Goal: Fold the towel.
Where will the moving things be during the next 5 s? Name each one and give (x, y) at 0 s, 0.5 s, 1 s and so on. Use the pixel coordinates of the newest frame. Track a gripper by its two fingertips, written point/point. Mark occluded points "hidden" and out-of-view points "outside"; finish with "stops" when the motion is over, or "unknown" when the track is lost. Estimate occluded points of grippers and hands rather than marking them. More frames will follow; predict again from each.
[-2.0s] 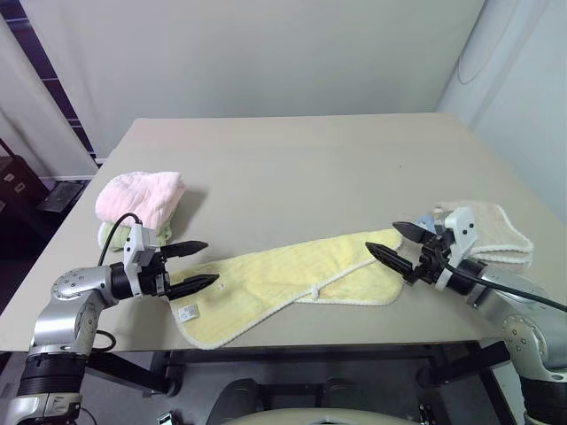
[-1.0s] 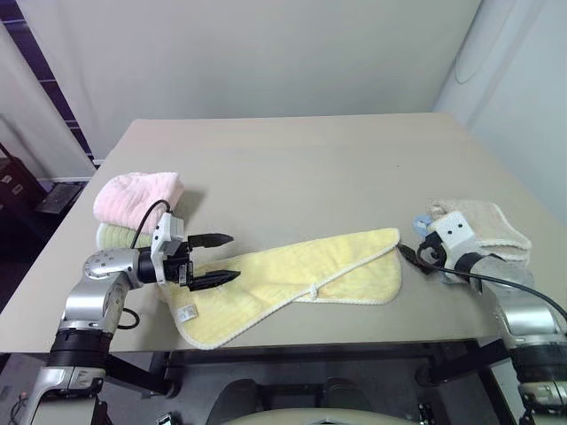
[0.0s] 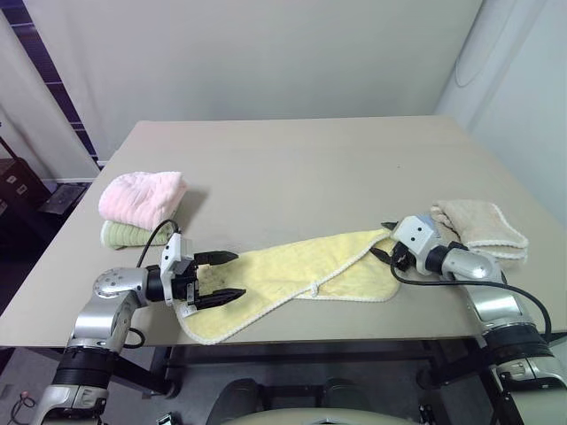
yellow towel: (280, 279) (282, 276) (298, 252) (313, 227) (318, 203) (313, 199) (314, 201) (318, 203) (325, 201) (324, 197) (310, 195)
left gripper: (239, 256)/(246, 290) (239, 255)/(247, 290) (248, 263)/(255, 298) (257, 271)/(263, 307) (273, 271)/(281, 307) (281, 267)/(292, 301) (282, 263)/(294, 296) (292, 254)/(301, 289) (302, 268)/(306, 278) (288, 240)/(290, 243) (246, 174)/(247, 177)
right gripper: (381, 224)/(369, 249) (387, 224)/(384, 230) (383, 182)/(380, 187) (378, 140)/(376, 144) (377, 97)/(375, 100) (375, 90)/(373, 94) (376, 97)/(375, 100) (378, 102)/(377, 105) (378, 106)/(377, 109) (386, 111)/(384, 115) (402, 124)/(400, 128)

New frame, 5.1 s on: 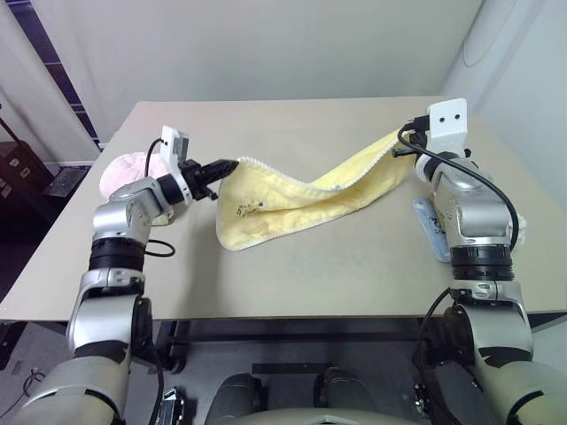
yellow towel: (307, 195) (316, 141) (295, 167) (300, 228) (302, 252) (299, 251) (299, 242) stops
left gripper: (237, 161)/(238, 164) (211, 90)/(214, 93) (207, 121)/(209, 123) (192, 222)/(192, 225) (185, 254)/(185, 256) (186, 237)/(186, 240) (199, 214)/(199, 217) (208, 211)/(211, 216) (209, 212)/(218, 220) (234, 233)/(242, 247) (242, 236)/(251, 251)
right gripper: (405, 127)/(403, 130) (428, 91)/(427, 95) (417, 177)/(415, 181) (421, 239)/(419, 243) (428, 286)/(426, 288) (410, 260)/(409, 262) (394, 226)/(393, 229) (392, 212)/(393, 217) (399, 201)/(404, 208) (404, 233)/(407, 250) (400, 238)/(405, 258)

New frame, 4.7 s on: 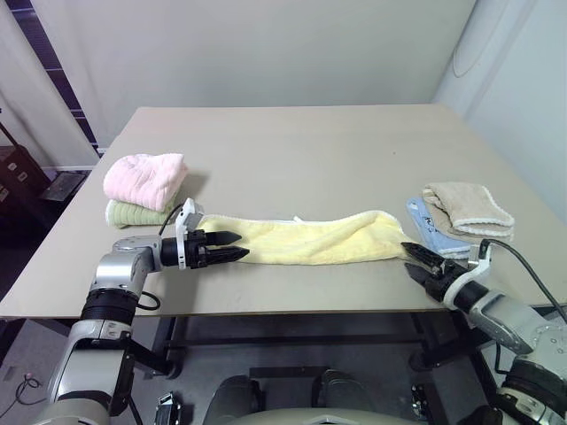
yellow towel: (298, 239) (298, 239) (307, 237) (294, 238) (275, 242) stops
left gripper: (242, 236)/(250, 251) (242, 235)/(251, 250) (240, 226)/(250, 239) (239, 220)/(251, 232) (244, 220)/(256, 232) (247, 215)/(257, 226) (298, 217)/(302, 220) (320, 247)/(322, 249) (272, 233)/(278, 242) (218, 240)/(223, 242) (206, 252)/(213, 241)
right gripper: (400, 243)/(404, 263) (399, 235)/(406, 254) (409, 226)/(414, 237) (367, 217)/(370, 222) (302, 237)/(304, 240) (300, 227)/(305, 234) (328, 217)/(330, 220) (328, 233)/(329, 236) (324, 227)/(325, 229) (321, 219)/(314, 225) (315, 222)/(314, 229)

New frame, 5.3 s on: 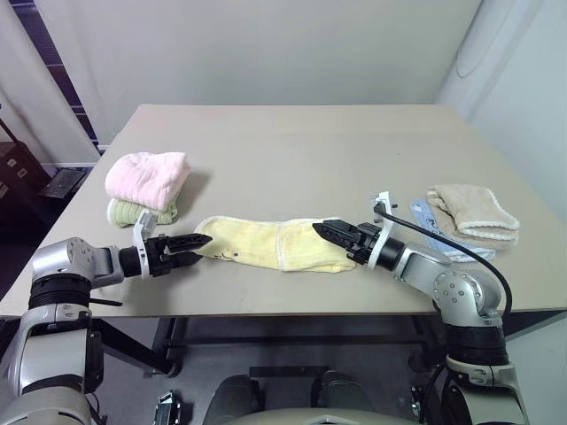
yellow towel: (275, 244) (276, 243) (286, 241) (303, 236) (315, 237) (314, 239) stops
left gripper: (203, 256)/(213, 238) (205, 251)/(214, 236) (235, 232)/(238, 227) (282, 220)/(283, 218) (333, 244)/(335, 243) (329, 240)/(335, 238) (301, 216)/(304, 215) (299, 227)/(302, 229) (292, 233)/(298, 240) (261, 228)/(276, 240) (267, 241)/(280, 251)
right gripper: (312, 224)/(317, 231) (315, 226)/(320, 233) (330, 226)/(335, 234) (354, 227)/(359, 236) (373, 231)/(378, 241) (368, 220)/(372, 231) (335, 198)/(337, 203) (322, 218)/(325, 221) (323, 236)/(327, 240) (337, 222)/(343, 230) (334, 235)/(346, 251)

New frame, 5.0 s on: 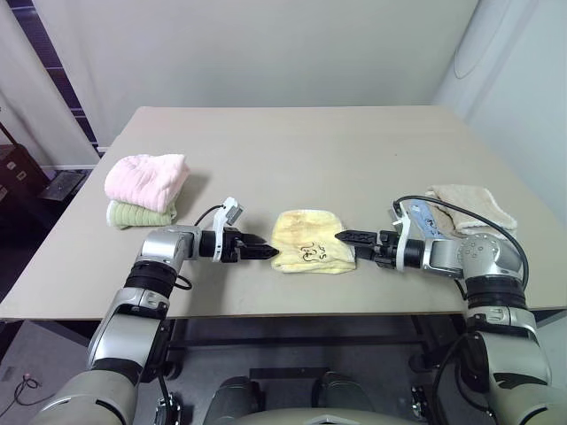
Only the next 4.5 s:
yellow towel: (312, 242) (303, 240) (358, 211) (453, 162) (490, 169) (484, 183) (481, 192) stops
left gripper: (267, 241)/(280, 251) (263, 240)/(277, 250) (260, 239)/(274, 254) (260, 240)/(272, 261) (260, 240)/(270, 264) (259, 243)/(270, 267) (261, 247)/(271, 271) (261, 247)/(271, 271) (260, 244)/(270, 267) (260, 239)/(269, 261)
right gripper: (334, 235)/(346, 251) (317, 242)/(326, 250) (369, 216)/(372, 220) (459, 169)/(458, 174) (494, 171)/(492, 177) (487, 184)/(485, 191) (479, 195)/(477, 204) (475, 194)/(470, 212) (482, 196)/(475, 227) (491, 210)/(487, 245)

